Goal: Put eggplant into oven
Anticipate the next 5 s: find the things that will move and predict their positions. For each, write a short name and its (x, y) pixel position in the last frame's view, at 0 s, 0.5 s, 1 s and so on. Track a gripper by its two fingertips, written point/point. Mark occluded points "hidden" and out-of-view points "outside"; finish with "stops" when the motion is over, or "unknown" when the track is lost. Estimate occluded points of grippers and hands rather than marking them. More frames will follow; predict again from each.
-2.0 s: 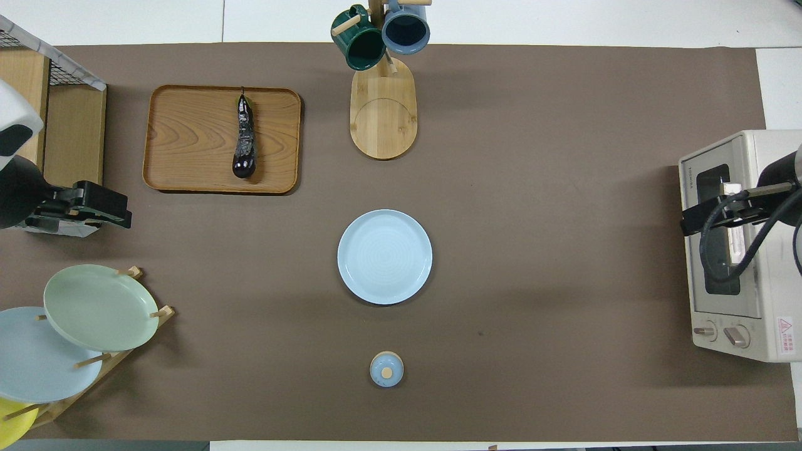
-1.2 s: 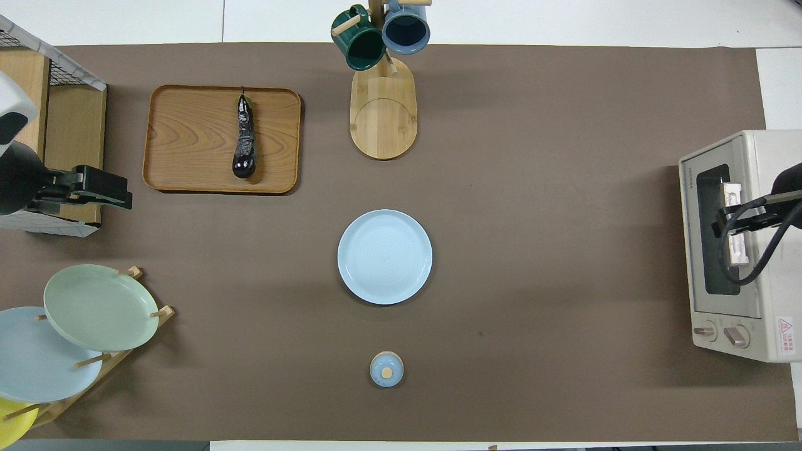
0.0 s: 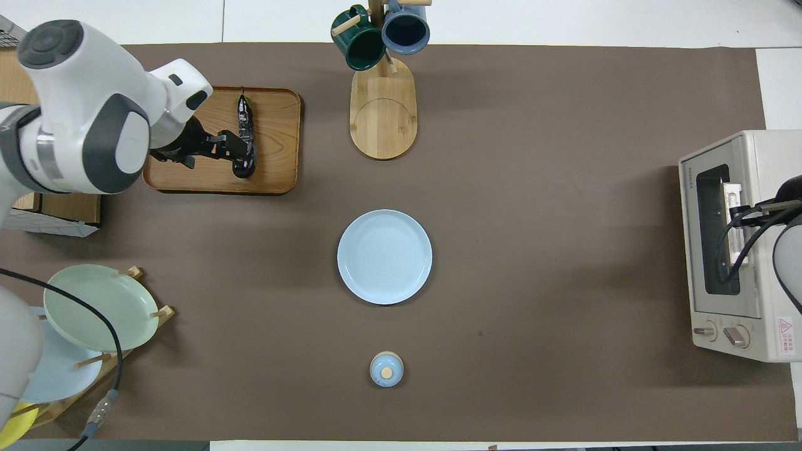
dark purple eggplant: (244, 138) (244, 138) (244, 138) (244, 138) (244, 138) (243, 137) (270, 159) (332, 206) (374, 236) (388, 248) (387, 249)
oven door with glass window: (719, 228) (719, 228) (717, 228) (702, 229) (677, 231) (664, 232) (656, 234) (652, 235) stops
robot's left gripper: (239, 159)/(193, 160) (262, 159)/(220, 157) (270, 164)/(229, 161) (267, 162)/(227, 159) (263, 161)/(231, 159) (255, 158)/(235, 158) (273, 175)/(250, 179) (359, 229)/(336, 232) (395, 261)/(373, 263) (405, 272)/(385, 273) (401, 261)/(362, 264)
robot's right gripper: (739, 221)/(739, 221) (737, 229)/(736, 229) (735, 229)/(734, 229) (701, 231)/(701, 231) (649, 231)/(648, 231) (621, 228)/(620, 228) (610, 229)/(610, 229) (603, 230)/(603, 230) (598, 231)/(598, 231) (573, 226)/(573, 226) (549, 225)/(538, 226)

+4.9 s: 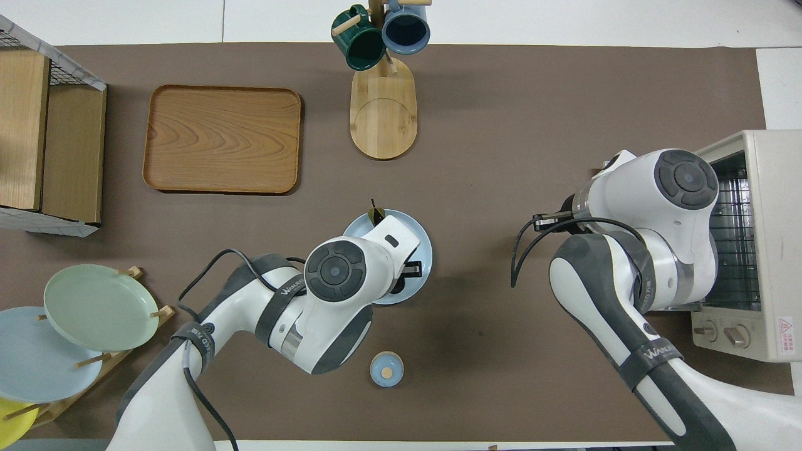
dark purple eggplant: (387, 249) (387, 249) (387, 249) (387, 249) (387, 249) (389, 248) (409, 244) (461, 215) hidden (738, 220) hidden
light blue plate: (385, 257) (385, 257) (385, 257) (385, 257) (385, 257) (387, 256) (405, 251) (462, 222) hidden (720, 226) (713, 226)
robot's left gripper: (406, 267)/(374, 269) (328, 214)/(278, 218) (201, 188)/(146, 193) (136, 202)/(70, 207) (135, 197)/(69, 202) (142, 212)/(76, 216) (133, 207)/(67, 212) stops
robot's right gripper: (551, 226)/(546, 226) (488, 224)/(477, 225) (374, 242)/(361, 243) (343, 249)/(327, 251) (351, 254)/(335, 257) (348, 261)/(338, 263) (353, 262)/(351, 263) (438, 215)/(437, 215) (599, 225)/(597, 226) (691, 242)/(689, 243) (679, 243)/(678, 244)

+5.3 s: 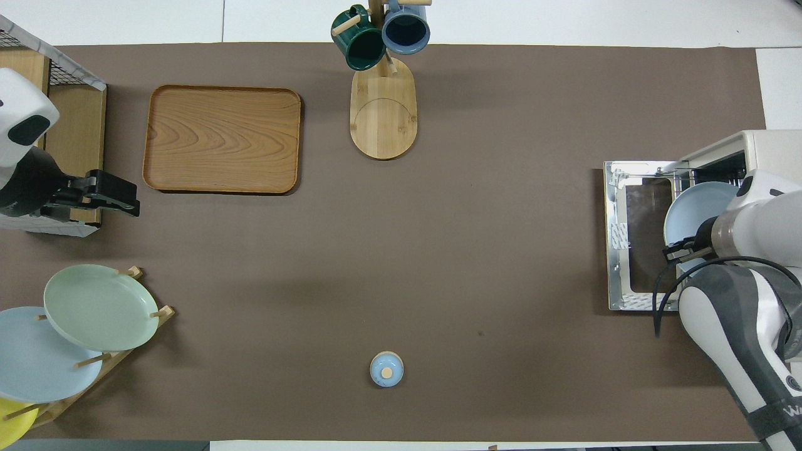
oven door with glass window: (649, 236) (649, 236) (649, 236) (649, 236) (649, 236) (649, 236) (652, 235) (666, 233) (687, 230) (704, 229) (719, 228)
robot's right gripper: (680, 245)/(673, 247) (673, 237)/(657, 243) (599, 218)/(598, 218) (593, 229)/(592, 229) (595, 234)/(594, 234) (595, 234)/(595, 234) (601, 232)/(601, 232) (635, 206)/(634, 207) (685, 200)/(685, 201) (730, 204)/(729, 204) (736, 204)/(735, 204)

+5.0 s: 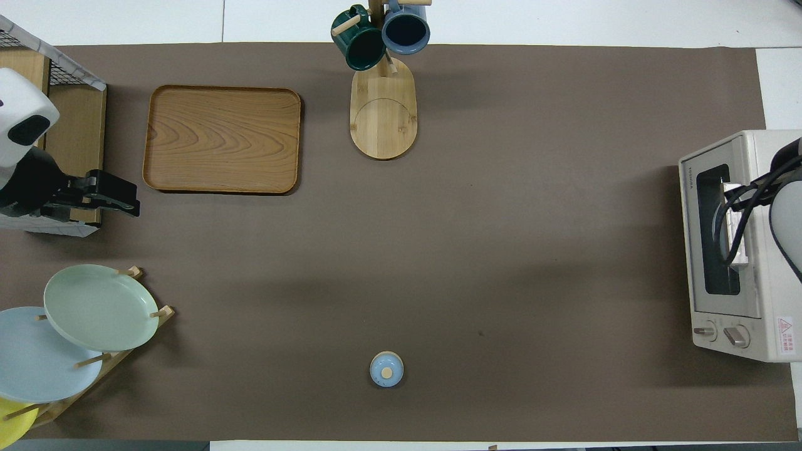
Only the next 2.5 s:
robot's right gripper: (738, 203)/(738, 203) (739, 206)/(714, 213) (768, 197)/(705, 213) stops

